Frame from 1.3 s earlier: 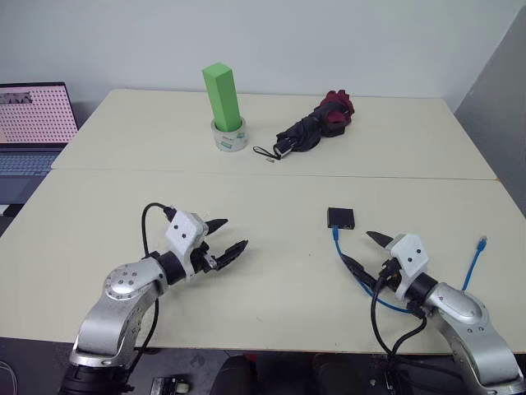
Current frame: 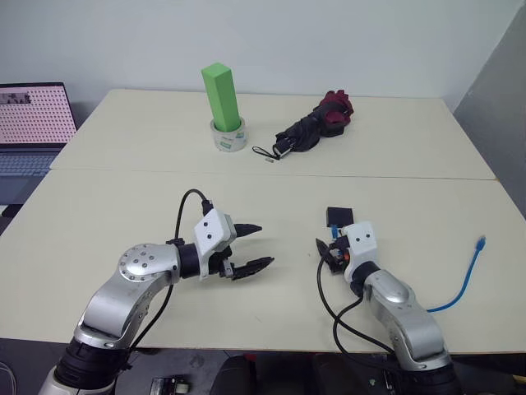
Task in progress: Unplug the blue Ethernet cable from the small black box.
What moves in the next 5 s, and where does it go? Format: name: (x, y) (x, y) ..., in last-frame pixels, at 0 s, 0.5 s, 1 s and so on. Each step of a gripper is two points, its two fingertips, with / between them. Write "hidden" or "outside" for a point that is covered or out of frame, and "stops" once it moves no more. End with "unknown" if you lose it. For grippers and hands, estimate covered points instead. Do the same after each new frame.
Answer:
small black box: (340, 218) (319, 223) (293, 229) (275, 233) (272, 233) (270, 236) (274, 241) (275, 243) (275, 243) (266, 235) (249, 222)
blue Ethernet cable: (408, 311) (406, 298) (404, 281) (400, 270) (398, 268) (395, 268) (397, 272) (398, 276) (398, 277) (401, 274) (406, 267)
left gripper: (262, 228)/(275, 258) (262, 227)/(273, 253) (263, 224)/(272, 246) (269, 223)/(276, 240) (273, 226)/(277, 236) (273, 230)/(275, 237) (277, 236)/(278, 243) (279, 239)/(279, 245) (279, 239)/(279, 245) (269, 229)/(271, 237) (254, 214)/(257, 223)
right gripper: (347, 226)/(316, 238) (329, 228)/(312, 236) (309, 231)/(304, 238) (295, 232)/(296, 239) (293, 231)/(294, 240) (302, 230)/(307, 253) (295, 235)/(294, 258) (292, 240)/(290, 256) (293, 244)/(290, 253) (301, 231)/(296, 241) (316, 209)/(305, 223)

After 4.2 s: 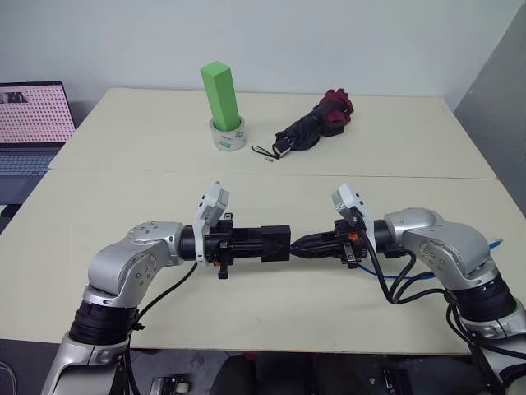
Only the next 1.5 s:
small black box: (275, 243) (259, 230) (243, 216) (225, 198)
blue Ethernet cable: (398, 277) (403, 271) (408, 265) (411, 259)
left gripper: (279, 239)/(279, 245) (263, 223)/(265, 231) (248, 208)/(251, 218) (229, 188)/(235, 200)
right gripper: (293, 244)/(290, 252) (307, 222)/(300, 234) (321, 200)/(309, 215) (323, 193)/(311, 217)

